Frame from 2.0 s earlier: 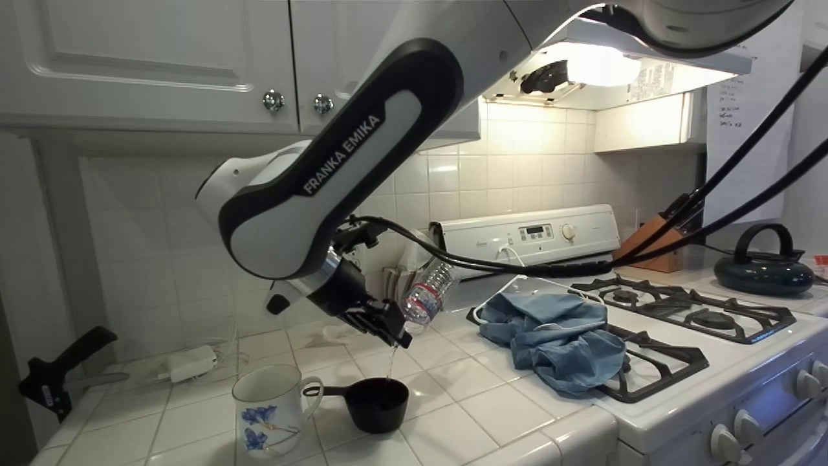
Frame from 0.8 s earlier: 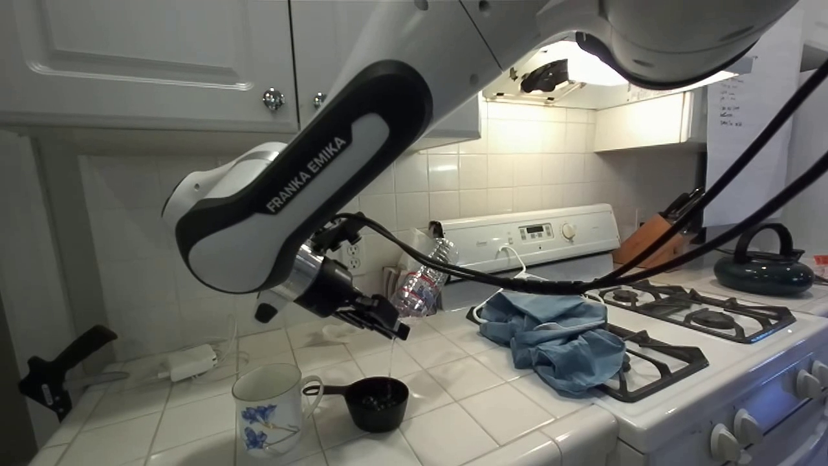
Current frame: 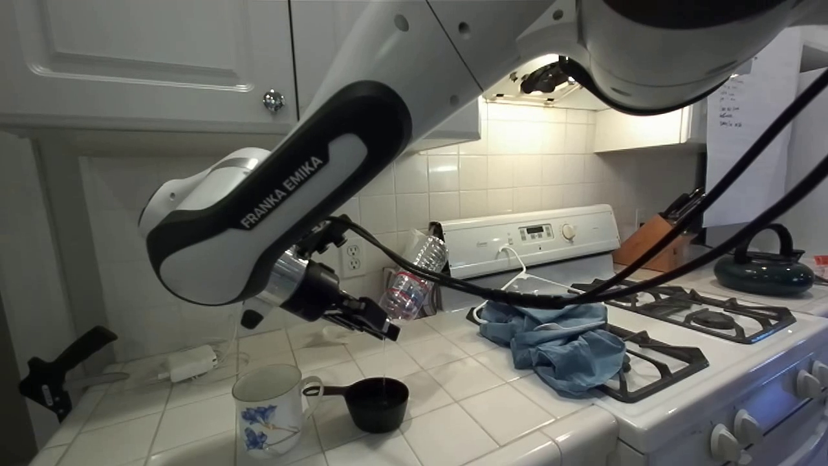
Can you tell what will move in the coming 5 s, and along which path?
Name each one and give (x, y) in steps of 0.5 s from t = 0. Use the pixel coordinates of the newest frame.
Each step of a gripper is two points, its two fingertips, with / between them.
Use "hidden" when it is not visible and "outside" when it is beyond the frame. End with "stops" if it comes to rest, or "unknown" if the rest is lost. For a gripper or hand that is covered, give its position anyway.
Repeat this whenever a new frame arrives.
clear plastic water bottle: (415, 280) (411, 279) (407, 279) (403, 279) (389, 285) (372, 305) (390, 307) (416, 285) (413, 241) (365, 218) (325, 200)
gripper: (385, 330)/(395, 331) (388, 328)/(397, 328) (382, 324)/(392, 325) (374, 325)/(384, 327) (349, 331)/(359, 335) (321, 341)/(330, 349) (330, 322)/(335, 335) (369, 287)/(373, 300) (368, 214)/(368, 228) (318, 165)/(313, 177) (284, 144)/(273, 152)

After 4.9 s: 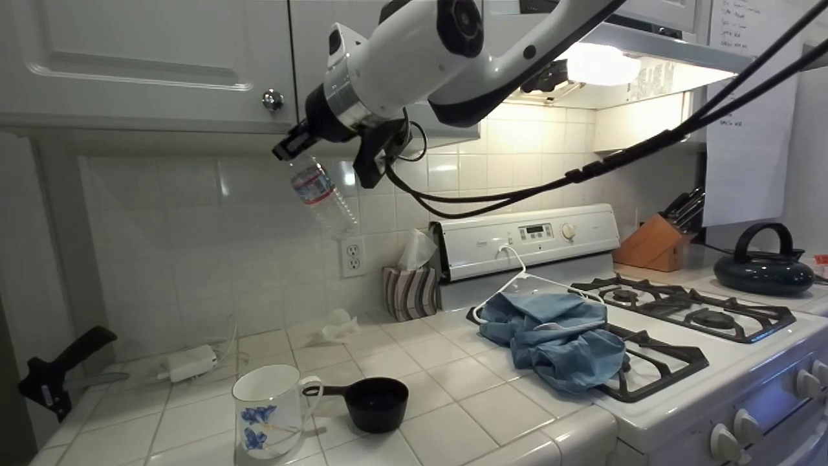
clear plastic water bottle: (323, 198) (335, 213) (346, 227) (404, 272) (438, 286) (436, 289) (427, 299) (417, 311) (409, 320) (403, 327) (405, 326)
gripper: (288, 145)/(277, 155) (283, 141)/(269, 146) (330, 165)/(317, 169) (390, 224)/(380, 229) (417, 242)/(410, 248) (415, 241)/(408, 248) (408, 256)/(401, 262) (402, 269)/(395, 276) (396, 271)/(391, 278) (392, 280)/(388, 287) (395, 278)/(386, 292)

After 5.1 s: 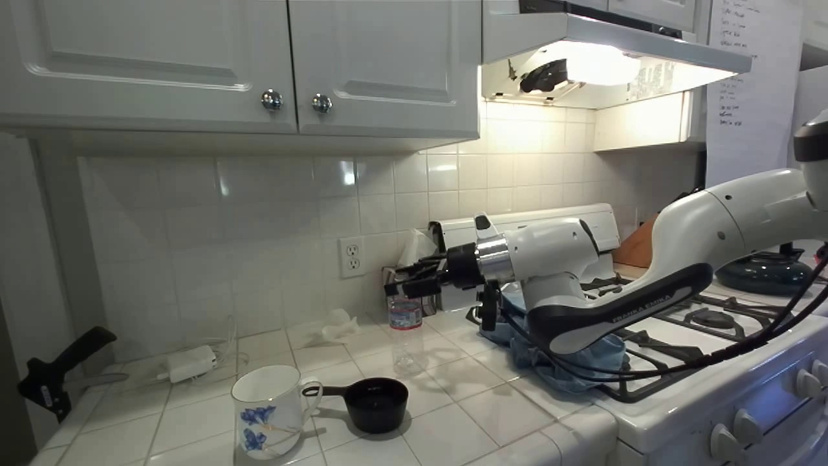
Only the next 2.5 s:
clear plastic water bottle: (405, 326) (400, 336) (381, 356) (391, 357) stops
gripper: (397, 278)/(387, 293) (401, 297)/(389, 315) (416, 298)/(403, 318) (433, 292)/(421, 318) (450, 297)/(439, 325) (452, 297)/(441, 326)

